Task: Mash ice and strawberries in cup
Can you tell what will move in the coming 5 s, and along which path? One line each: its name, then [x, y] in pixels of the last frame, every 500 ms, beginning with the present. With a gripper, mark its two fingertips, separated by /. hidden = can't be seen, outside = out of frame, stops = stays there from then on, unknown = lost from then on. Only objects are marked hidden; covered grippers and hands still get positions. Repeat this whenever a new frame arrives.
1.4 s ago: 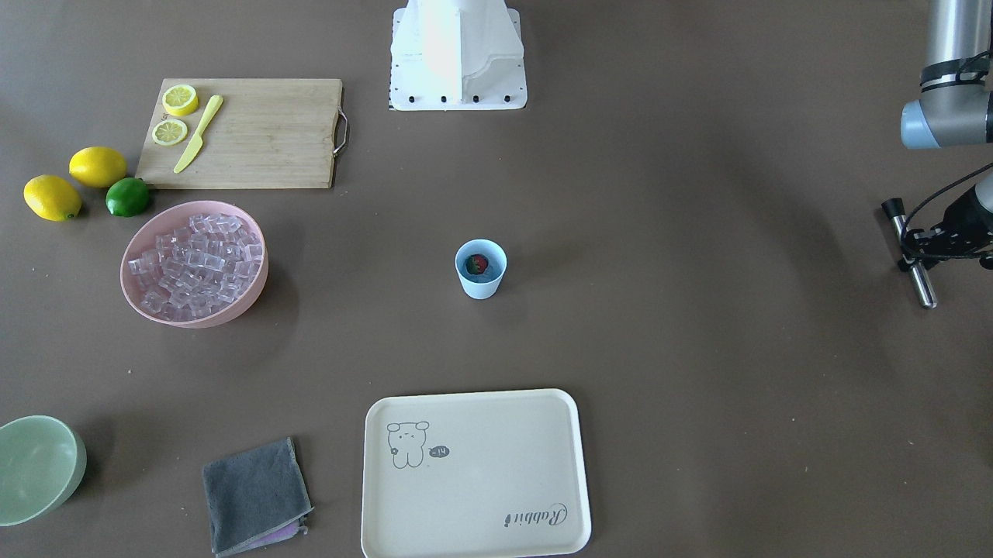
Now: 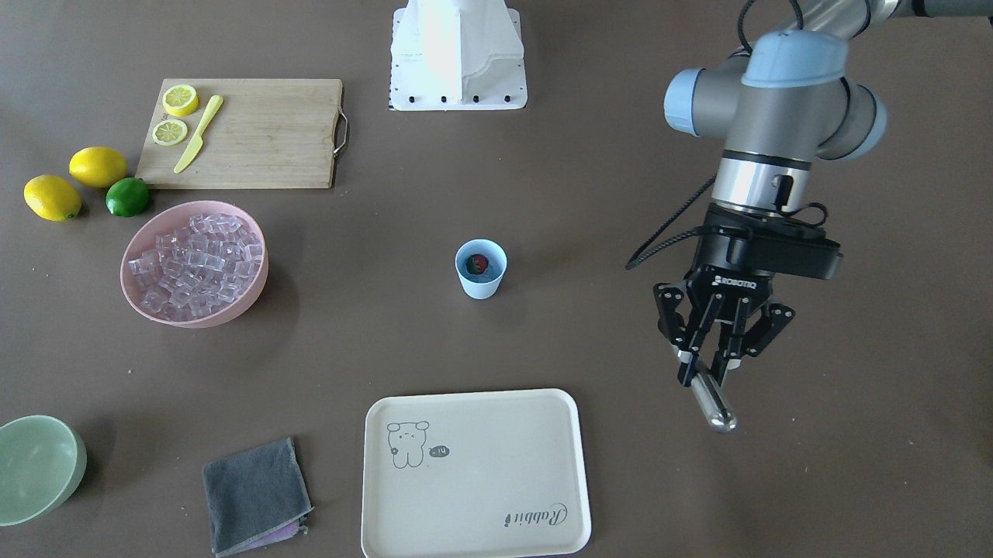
steel muddler with black tip: [706, 391] [590, 323] [484, 261] [483, 253] [484, 247] [491, 251] [498, 256] [652, 274] [807, 292] [920, 302] [910, 289]
robot's left gripper: [715, 391]/[691, 387] [544, 313]/[520, 311] [499, 268]/[478, 266] [503, 276]/[483, 274] [497, 254]/[475, 251] [504, 276]/[484, 274] [512, 267]/[490, 262] [706, 338]/[688, 336] [878, 337]/[864, 339] [942, 314]/[928, 316] [935, 282]/[921, 283]

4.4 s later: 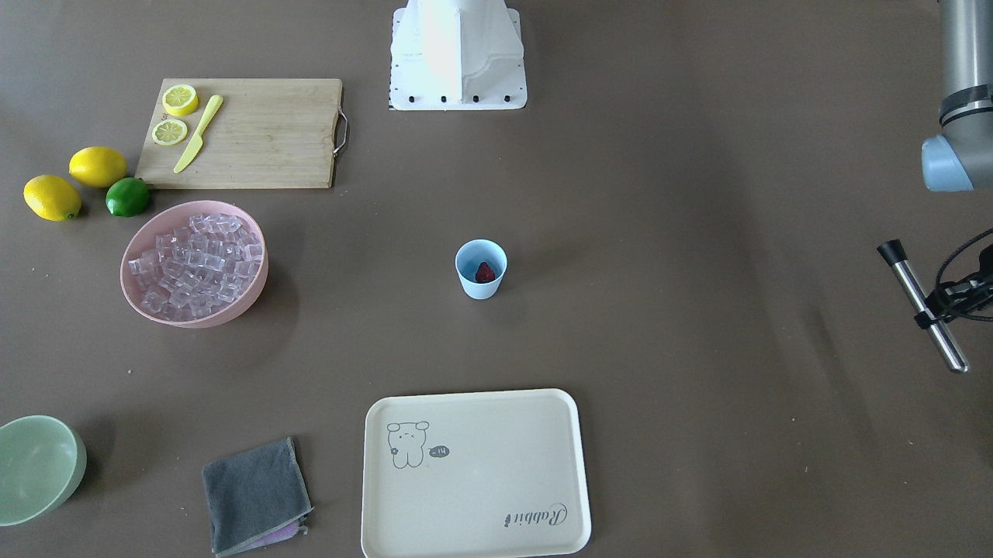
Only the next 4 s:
steel muddler with black tip: [923, 305] [912, 292] [902, 279] [894, 270] stops
robot's left gripper: [933, 322]/[919, 323] [942, 290]/[928, 291] [925, 272]/[905, 273] [962, 274]/[915, 274] outside outside outside outside outside

